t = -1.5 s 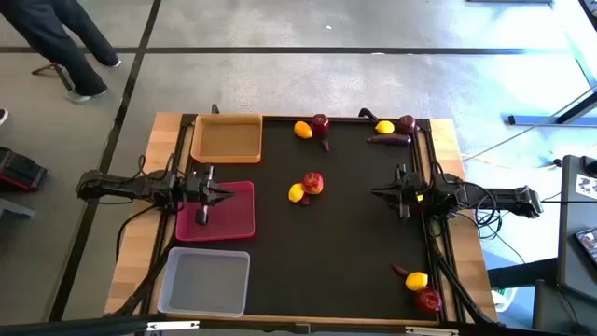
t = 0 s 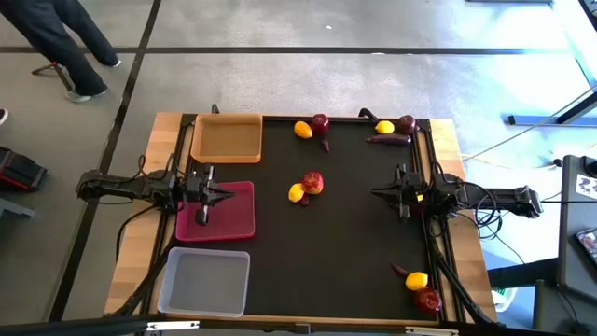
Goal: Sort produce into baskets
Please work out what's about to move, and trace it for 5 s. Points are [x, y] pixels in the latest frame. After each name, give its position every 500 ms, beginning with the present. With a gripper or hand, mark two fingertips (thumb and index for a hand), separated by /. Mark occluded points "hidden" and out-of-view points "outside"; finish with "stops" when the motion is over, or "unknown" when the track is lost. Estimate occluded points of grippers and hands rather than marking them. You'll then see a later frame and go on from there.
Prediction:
left gripper: [234, 194]/[234, 192] [232, 186]/[232, 184] [230, 177]/[230, 176] [229, 168]/[229, 166] [232, 156]/[232, 154] [248, 152]/[246, 148] [273, 153]/[269, 146] [294, 154]/[287, 143] [299, 153]/[289, 138] [305, 161]/[296, 141] [308, 177]/[304, 155]
right gripper: [371, 190]/[371, 192] [372, 189]/[372, 191] [372, 188]/[372, 190] [373, 184]/[373, 187] [377, 170]/[376, 173] stops

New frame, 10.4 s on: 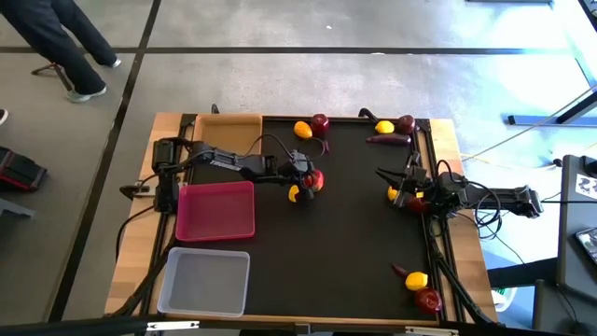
red pomegranate: [313, 180] [310, 176] [291, 155] [273, 137] [255, 118] [250, 121] [250, 122] [249, 126] [249, 127] hidden hidden
left gripper: [316, 189]/[312, 171] [312, 186]/[309, 166] [293, 165]/[290, 146] [276, 146]/[271, 128] [259, 127]/[251, 110] [256, 129]/[246, 112] [256, 131]/[246, 114] [257, 133]/[245, 112] [257, 133]/[245, 112] [265, 135]/[254, 113] [274, 136]/[265, 115]

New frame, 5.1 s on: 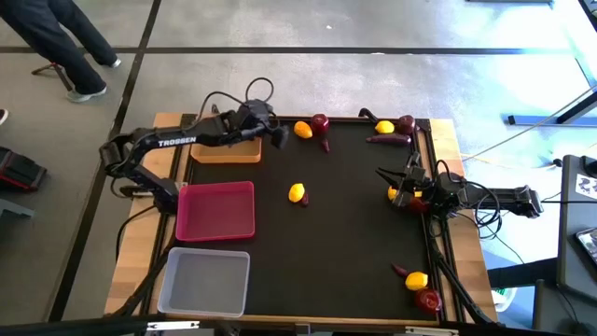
yellow lemon: [297, 192] [297, 192] hidden [297, 192] [297, 191] [293, 192] [274, 193] [256, 194] [223, 201] hidden hidden
left gripper: [276, 136]/[268, 115] [292, 164]/[288, 143] [297, 191]/[298, 170] [295, 198]/[298, 178] [296, 200]/[299, 182] [293, 199]/[296, 184] [274, 200]/[278, 186] [255, 202]/[260, 188] [220, 208]/[229, 195] [210, 213]/[219, 201] [207, 214]/[219, 198]

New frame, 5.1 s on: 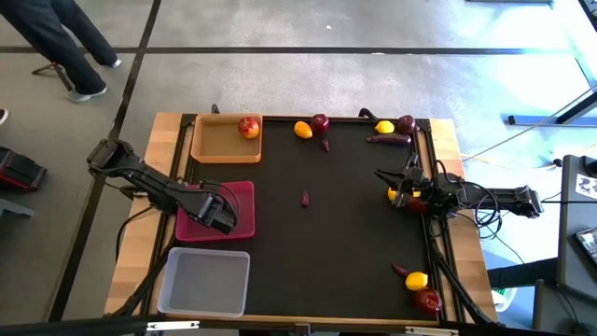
left gripper: [206, 215]/[219, 198] [206, 216]/[219, 198] [216, 214]/[229, 195] [244, 203]/[251, 183] [271, 192]/[274, 171] [295, 176]/[294, 154] [305, 154]/[301, 133] [306, 142]/[300, 123] stops
human hand: outside outside outside outside outside outside outside [264, 324]/[263, 305] [263, 326]/[262, 308] [260, 329]/[261, 313] [259, 332]/[260, 317]

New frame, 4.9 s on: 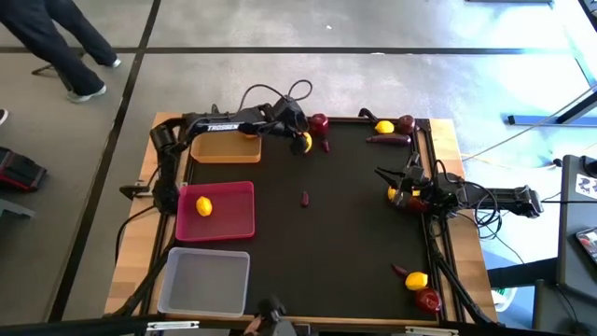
left gripper: [304, 141]/[298, 122] [304, 145]/[298, 127] [304, 148]/[299, 131] [305, 151]/[300, 135] [305, 155]/[302, 139] [285, 170]/[285, 155] [252, 193]/[257, 179] [228, 209]/[236, 196] [219, 212]/[228, 200] [209, 216]/[219, 205] [203, 218]/[214, 207]

